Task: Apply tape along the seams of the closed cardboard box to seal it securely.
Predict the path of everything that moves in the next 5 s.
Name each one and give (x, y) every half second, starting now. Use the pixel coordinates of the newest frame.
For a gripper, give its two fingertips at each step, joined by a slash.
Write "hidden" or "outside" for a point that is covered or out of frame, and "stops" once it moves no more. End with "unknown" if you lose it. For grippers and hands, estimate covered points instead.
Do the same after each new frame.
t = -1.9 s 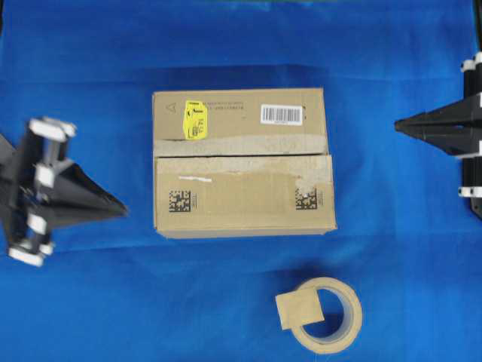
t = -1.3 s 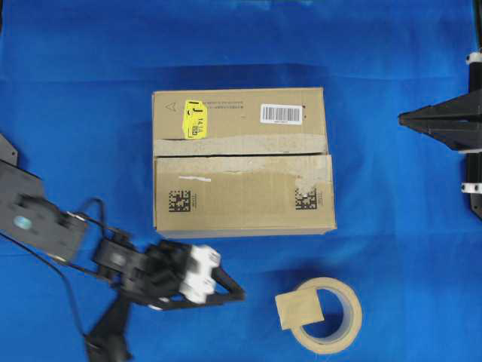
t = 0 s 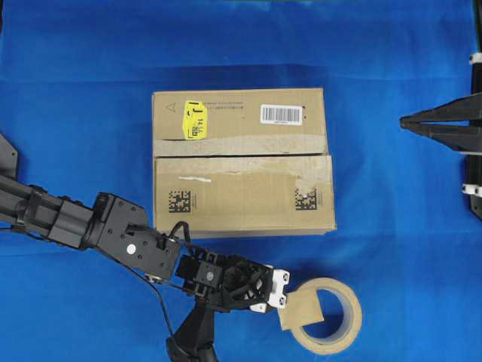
piece of tan tape: (300, 308) (302, 297) (305, 284) (299, 260) (277, 212) (254, 164) (243, 152) stops
left gripper: (283, 297)/(280, 303) (288, 286)/(286, 291) (294, 273)/(293, 279) (291, 249)/(290, 255) (267, 200)/(266, 206) (242, 152)/(242, 158) (228, 143)/(228, 148) stops
right gripper: (400, 120)/(400, 125) (399, 121)/(399, 127) (398, 123)/(398, 129) (395, 124)/(395, 130) (390, 126)/(390, 132) (385, 128)/(385, 134) (380, 131)/(380, 137) (352, 129)/(352, 145) (300, 116)/(298, 160) (246, 119)/(245, 151) (237, 129)/(236, 155)

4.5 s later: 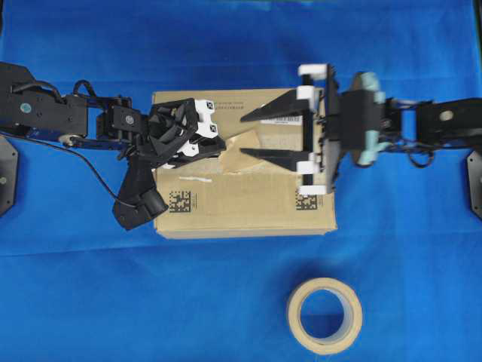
left gripper: (225, 144)/(225, 149) (225, 144)/(225, 149) (226, 144)/(226, 149) (229, 141)/(228, 148) (232, 139)/(221, 151) (233, 135)/(217, 148) (235, 132)/(213, 145) (237, 131)/(216, 147) (238, 136)/(228, 158) (241, 152)/(241, 156) (244, 150)/(243, 154)
right gripper: (241, 120)/(240, 150) (236, 130)/(236, 155) (236, 137)/(237, 156) (239, 139)/(239, 156) (239, 139)/(239, 156) (239, 139)/(239, 156) (240, 139)/(239, 156) (244, 137)/(243, 151) (254, 132)/(254, 137) (233, 130)/(233, 134) (226, 135)/(226, 138)

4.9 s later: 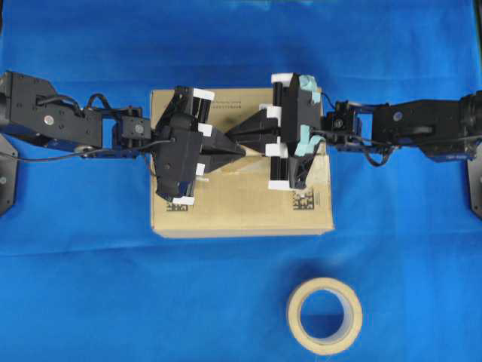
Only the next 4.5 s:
left gripper: (246, 151)/(245, 155) (236, 149)/(236, 152) (210, 135)/(210, 139) (228, 153)/(228, 157) (235, 163)/(235, 167) (205, 157)/(205, 161) (156, 143)/(156, 147) (117, 136)/(117, 141) (96, 142)/(96, 147) (75, 148)/(75, 153)
right gripper: (225, 134)/(226, 137) (228, 139)/(228, 143) (258, 150)/(258, 154) (245, 150)/(245, 153) (235, 153)/(235, 157) (270, 148)/(270, 152) (333, 136)/(333, 141) (379, 133)/(379, 138) (394, 142)/(394, 147) (410, 151)/(410, 156)

